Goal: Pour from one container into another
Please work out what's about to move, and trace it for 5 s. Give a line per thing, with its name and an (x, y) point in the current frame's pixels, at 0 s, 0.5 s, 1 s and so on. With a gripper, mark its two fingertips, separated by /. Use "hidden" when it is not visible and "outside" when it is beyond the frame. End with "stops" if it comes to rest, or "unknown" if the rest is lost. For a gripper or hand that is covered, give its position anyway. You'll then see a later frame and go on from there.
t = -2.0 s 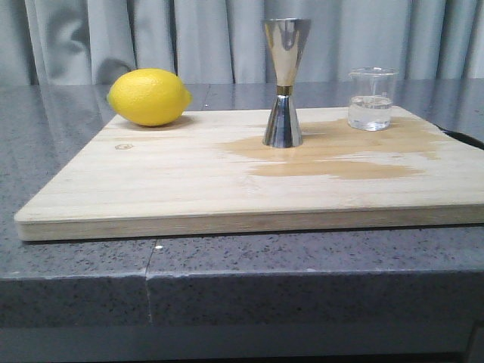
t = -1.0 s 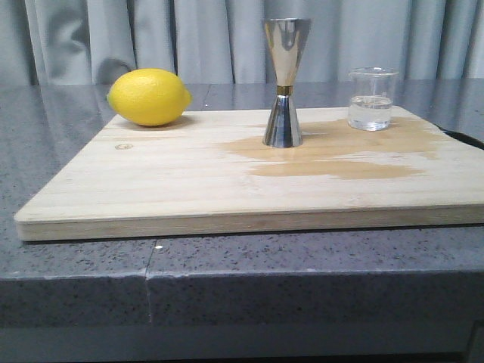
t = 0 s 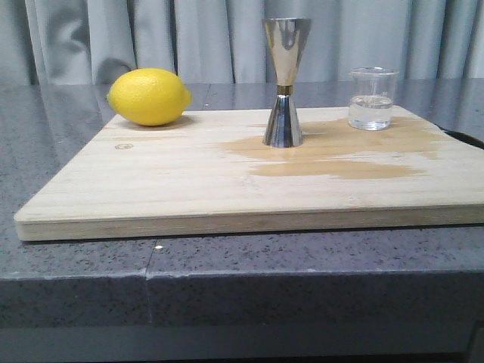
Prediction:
steel double-cone jigger: (285, 82) (285, 82) (285, 82) (285, 82) (285, 82) (285, 82) (285, 82) (285, 82) (285, 82) (285, 82) (293, 74)
robot's left gripper: outside outside outside outside outside outside (116, 32)/(135, 11) (238, 62)/(262, 65) (295, 71)/(321, 76) (306, 71)/(319, 74) (316, 58)/(328, 59)

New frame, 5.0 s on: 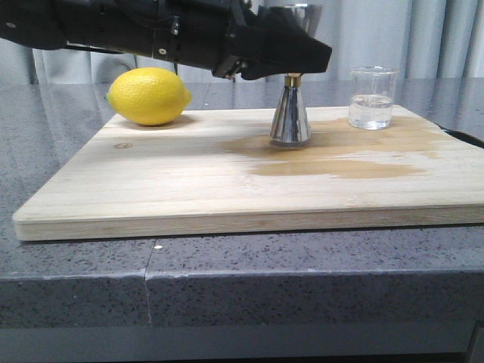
steel double-cone jigger: (293, 74) (293, 56) stops
small clear glass beaker: (372, 98) (372, 98) (372, 98) (369, 98) (367, 98) (385, 49) (404, 0) hidden hidden hidden hidden
robot's left gripper: (316, 58)/(328, 59) (317, 37)/(329, 35) stops
robot's right gripper: outside (398, 68)/(462, 72) (349, 99)/(405, 99) (332, 111)/(385, 111) (342, 113)/(374, 112) (361, 68)/(395, 68) outside outside outside outside outside

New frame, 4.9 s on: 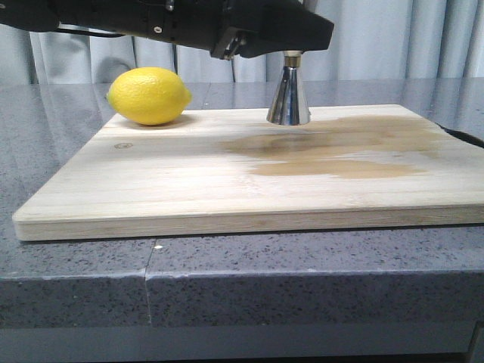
small clear glass beaker: hidden hidden hidden hidden hidden hidden (392, 47) (381, 82) (379, 89) (378, 93) (377, 94)
robot's right gripper: outside outside outside outside outside (400, 6)/(435, 6) (368, 69)/(400, 69) (360, 100)/(390, 97) (357, 109)/(388, 106) (354, 110)/(390, 106) (374, 100)/(429, 94)

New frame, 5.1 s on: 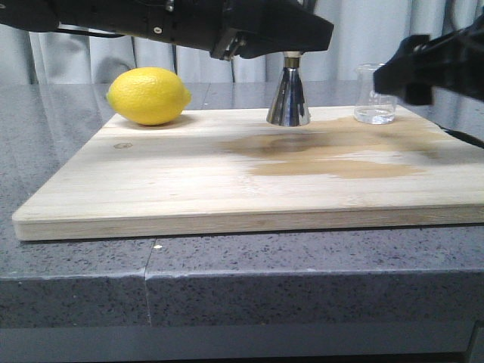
steel double-cone jigger: (292, 57) (292, 57) (285, 64) (283, 72) (280, 81) stops
robot's left gripper: (317, 37)/(329, 36) (317, 37)/(329, 36) (307, 48)/(320, 48) (311, 73)/(322, 73) (295, 70)/(314, 70) (241, 64)/(260, 68) outside outside outside outside outside
robot's right gripper: (388, 90)/(445, 84) (439, 57)/outside (442, 52)/outside (442, 52)/outside (442, 49)/outside (479, 73)/outside outside outside outside outside outside

